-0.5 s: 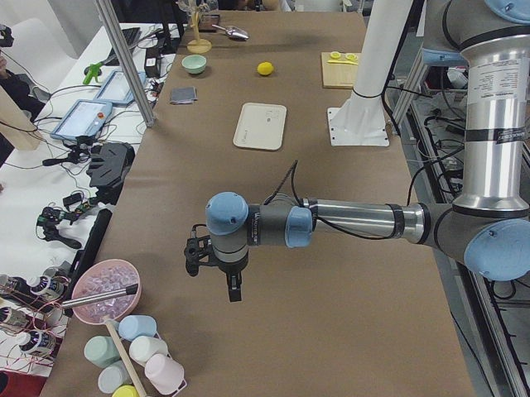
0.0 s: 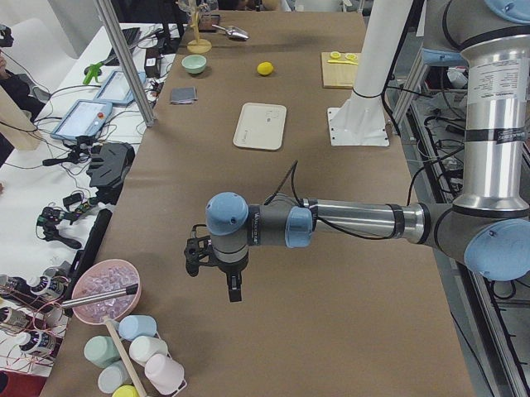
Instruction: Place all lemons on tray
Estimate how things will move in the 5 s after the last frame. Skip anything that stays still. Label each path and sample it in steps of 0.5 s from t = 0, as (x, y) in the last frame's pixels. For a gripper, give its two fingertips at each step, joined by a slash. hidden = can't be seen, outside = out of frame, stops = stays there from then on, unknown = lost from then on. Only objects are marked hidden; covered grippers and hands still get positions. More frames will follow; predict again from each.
left gripper: (235, 301)/(235, 294) (235, 300)/(235, 293) (234, 296)/(234, 289) (227, 269)/(228, 263) (221, 242)/(222, 236) (219, 225)/(221, 219) (226, 222)/(228, 215) (232, 219)/(235, 211) (235, 218)/(239, 211) (237, 219)/(241, 211) (239, 220)/(243, 212)
right gripper: (258, 12)/(258, 9) (256, 19)/(256, 16) (254, 26)/(254, 23) (256, 40)/(256, 37) (258, 54)/(257, 51) (260, 64)/(259, 60) (263, 67)/(261, 63) (265, 70)/(263, 65) (266, 72)/(265, 67) (263, 72)/(261, 68) (258, 73)/(254, 68)

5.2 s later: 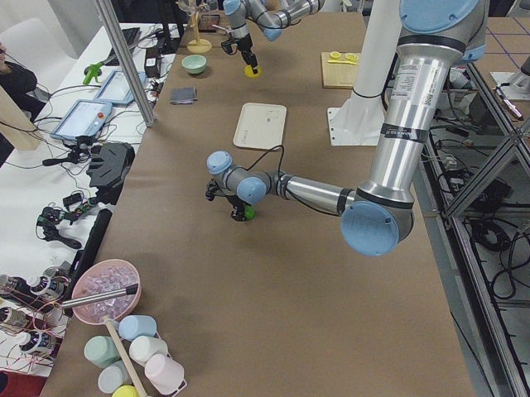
yellow lemon: (253, 71) (254, 83) (256, 95) (258, 107) stops
green lime: (247, 213) hidden hidden hidden hidden hidden hidden (259, 131) hidden hidden hidden
left gripper: (240, 220)/(244, 213) (241, 193)/(245, 186) (242, 166)/(246, 160) (243, 139)/(247, 134) (249, 136)/(253, 131) (255, 133)/(259, 128) (251, 131)/(255, 126) (238, 143)/(246, 135) (219, 167)/(231, 155) (201, 193)/(218, 177) (209, 253)/(218, 241)
right gripper: (256, 74)/(252, 69) (258, 83)/(252, 80) (261, 93)/(252, 91) (263, 102)/(252, 101) (254, 86)/(243, 84) (244, 69)/(235, 66) (245, 53)/(240, 50) (247, 39)/(245, 36) (247, 28)/(245, 25) (247, 17)/(246, 15) (249, 16)/(249, 14)

